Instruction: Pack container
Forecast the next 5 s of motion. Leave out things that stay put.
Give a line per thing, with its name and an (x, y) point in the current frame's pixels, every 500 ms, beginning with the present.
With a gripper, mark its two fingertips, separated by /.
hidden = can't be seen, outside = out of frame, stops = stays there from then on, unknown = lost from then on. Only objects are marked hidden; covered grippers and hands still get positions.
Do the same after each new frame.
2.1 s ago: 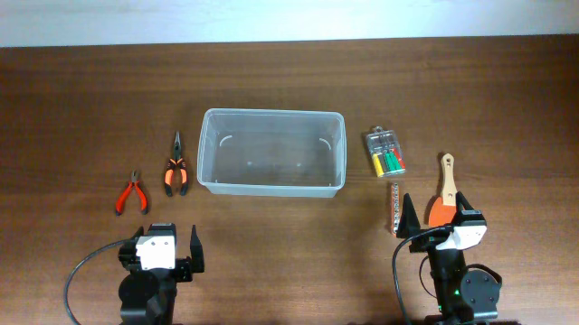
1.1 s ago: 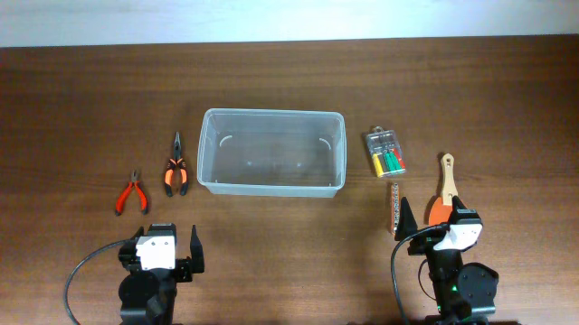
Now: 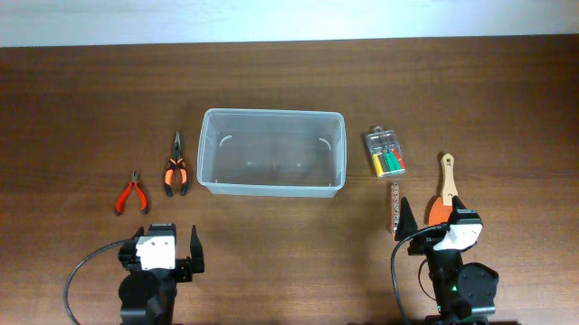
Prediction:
robot's right gripper: (406, 199)/(453, 197) (412, 186)/(462, 184) (408, 105)/(458, 99) (389, 121)/(432, 117) (381, 134)/(420, 127) (368, 163)/(404, 154) (373, 168)/(409, 161) (372, 162)/(407, 154) (370, 164)/(406, 155) (367, 163)/(401, 155) (372, 162)/(397, 156)

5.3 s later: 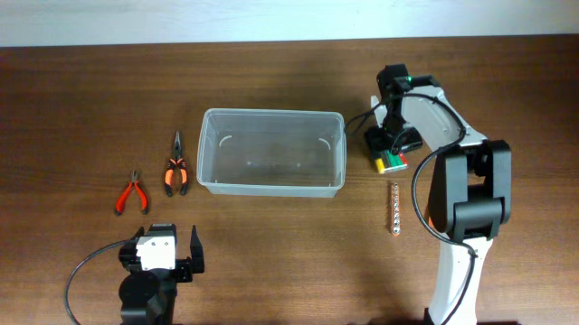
clear case of colored screwdrivers: (387, 149) (397, 108) (342, 109) (291, 140) (292, 169) (301, 176) stops
robot's right gripper: (375, 156)/(400, 150) (382, 112)/(408, 106) (330, 112)/(356, 102) (267, 144)/(291, 129) (278, 184)/(300, 171) (288, 188)/(320, 173) (290, 135)/(330, 120) (372, 92)/(419, 94) (397, 90)/(445, 88) (417, 100)/(471, 98) (394, 171)/(438, 168)

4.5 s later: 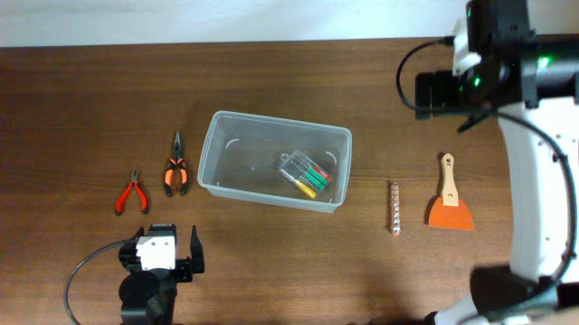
orange socket rail: (394, 209) (394, 209) (394, 209) (394, 209) (394, 209) (394, 209) (398, 210) (403, 184) (382, 140) (280, 151) (233, 159)
robot's right gripper: (416, 103)/(470, 101) (393, 171)/(436, 169) (384, 192)/(425, 192) (383, 205)/(421, 205) (389, 206)/(410, 206) (392, 206)/(407, 207) (397, 207)/(401, 207) (399, 187)/(402, 187) (377, 131)/(381, 131) (286, 154)/(288, 153) (297, 149)/(314, 139)

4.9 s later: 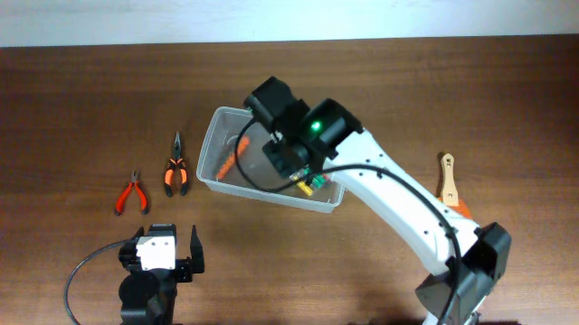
orange scraper with wooden handle: (450, 192) (450, 192) (450, 192) (450, 192) (450, 192) (450, 192) (448, 193) (447, 195) (449, 186) (436, 131) (347, 131)
robot's right gripper: (284, 153)/(300, 142) (379, 139)/(402, 135) (429, 142)/(475, 144) (441, 176)/(483, 183) (432, 172)/(471, 176) (432, 171)/(467, 175) (435, 176)/(458, 178) (443, 183)/(448, 183) (447, 177)/(449, 177) (441, 112)/(443, 112) (329, 110)/(331, 110)

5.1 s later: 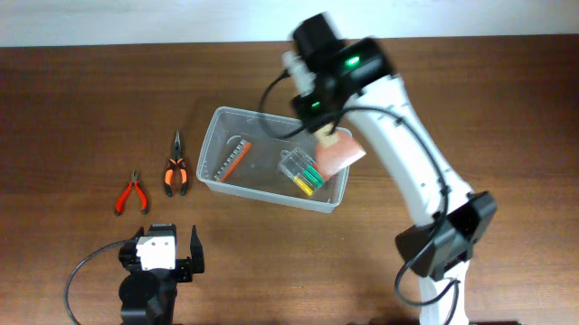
orange scraper with wooden handle: (326, 135) (278, 162) (304, 174) (302, 174) stops
robot's left gripper: (144, 230)/(193, 228) (144, 230)/(193, 228) (144, 230)/(193, 228) (144, 230)/(193, 228) (144, 230)/(193, 228) (144, 230)/(193, 228) (144, 230)/(193, 228) (144, 230)/(193, 227) (142, 213)/(193, 214) (152, 149)/(201, 151) (147, 141)/(185, 140)
robot's right gripper: (307, 116)/(309, 115) (260, 145)/(261, 144) (293, 161)/(293, 160) (285, 169)/(299, 148) (280, 135)/(308, 111) (425, 74)/(477, 74) (499, 86)/(551, 102) stops

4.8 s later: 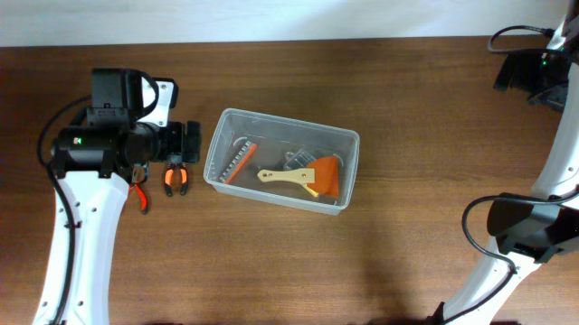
orange and black needle-nose pliers: (176, 164) (176, 164) (176, 164) (176, 164) (176, 164) (176, 163) (166, 124) (228, 118) (291, 130) (290, 162) (288, 174)
robot's left gripper: (150, 137)/(197, 139) (151, 150)/(175, 147) (172, 172)/(190, 169) (178, 173)/(194, 170) (181, 176)/(196, 174) (185, 174)/(189, 174) (179, 145)/(182, 144) (217, 110)/(220, 110) (282, 141)/(285, 143) (284, 170)/(286, 173) (279, 178)/(284, 184)

